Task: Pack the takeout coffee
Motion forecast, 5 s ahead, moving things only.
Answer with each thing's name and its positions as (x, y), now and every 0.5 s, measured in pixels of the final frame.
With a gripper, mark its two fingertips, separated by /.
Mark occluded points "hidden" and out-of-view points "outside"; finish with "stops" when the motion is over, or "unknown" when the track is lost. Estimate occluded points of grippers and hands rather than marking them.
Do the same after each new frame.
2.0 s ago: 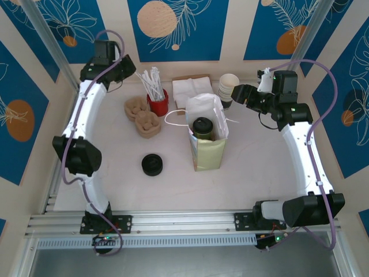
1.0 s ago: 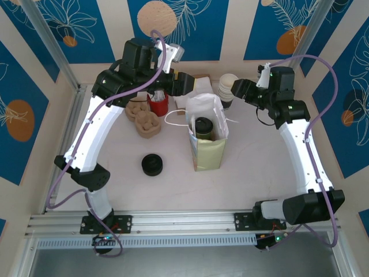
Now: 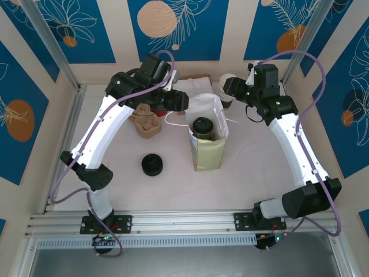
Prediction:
light green paper bag: (207, 133) (207, 133) (207, 133) (206, 132) (192, 136) (182, 134) (171, 133) stops
coffee cup with black lid: (203, 129) (203, 129) (203, 129) (203, 129) (197, 132) (185, 131) (174, 130) stops
robot's left gripper: (173, 105)/(186, 105) (175, 116)/(190, 117) (179, 121)/(192, 121) (185, 120)/(188, 119) (173, 118)/(174, 118) (155, 119)/(156, 118) (149, 116)/(160, 114) (141, 101)/(157, 100) (126, 110)/(143, 110) (122, 118)/(138, 117) (123, 121)/(139, 120)
robot's right gripper: (228, 84)/(239, 89) (224, 86)/(236, 91) (222, 87)/(234, 93) (222, 88)/(234, 93) (220, 88)/(232, 94) (214, 83)/(225, 88) (199, 82)/(210, 86) (188, 86)/(198, 88) (187, 85)/(197, 87) (188, 93)/(199, 93) (193, 92)/(204, 92)

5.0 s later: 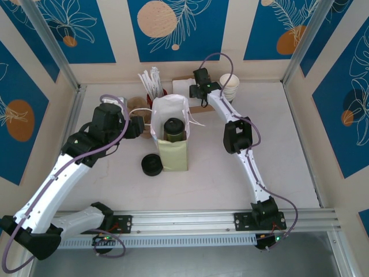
white napkin: (193, 92) (193, 92) (193, 92) (192, 90) (188, 78) (183, 66) (178, 77) (172, 104) (168, 120) (170, 121) (171, 122)
robot's left gripper: (123, 121)/(139, 120) (123, 122)/(139, 120) (122, 122)/(138, 120) (120, 122)/(136, 120) (120, 122)/(135, 121) (120, 123)/(136, 121) (119, 122)/(135, 120) (116, 122)/(133, 119) (113, 124)/(130, 121) stops
robot's right gripper: (193, 92)/(204, 91) (194, 92)/(202, 92) (195, 93)/(196, 93) (192, 87)/(192, 87) (193, 69)/(193, 69) (190, 56)/(190, 56) (181, 64)/(181, 64) (176, 97)/(177, 97) (172, 114)/(172, 114) (173, 122)/(173, 122) (166, 122)/(174, 121)

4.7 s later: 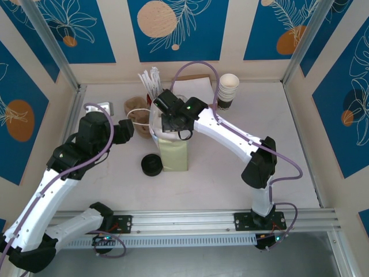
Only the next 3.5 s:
robot's left gripper: (111, 125)/(128, 122) (110, 125)/(127, 122) (102, 118)/(125, 115) (87, 118)/(112, 114) (88, 148)/(109, 142) (94, 139)/(115, 134) (103, 135)/(122, 133) (107, 133)/(127, 133)
robot's right gripper: (172, 124)/(173, 124) (162, 114)/(172, 113) (182, 93)/(193, 93) (228, 110)/(243, 112) (233, 130)/(253, 133) (240, 127)/(260, 130) (234, 130)/(252, 130) (233, 130)/(252, 130)

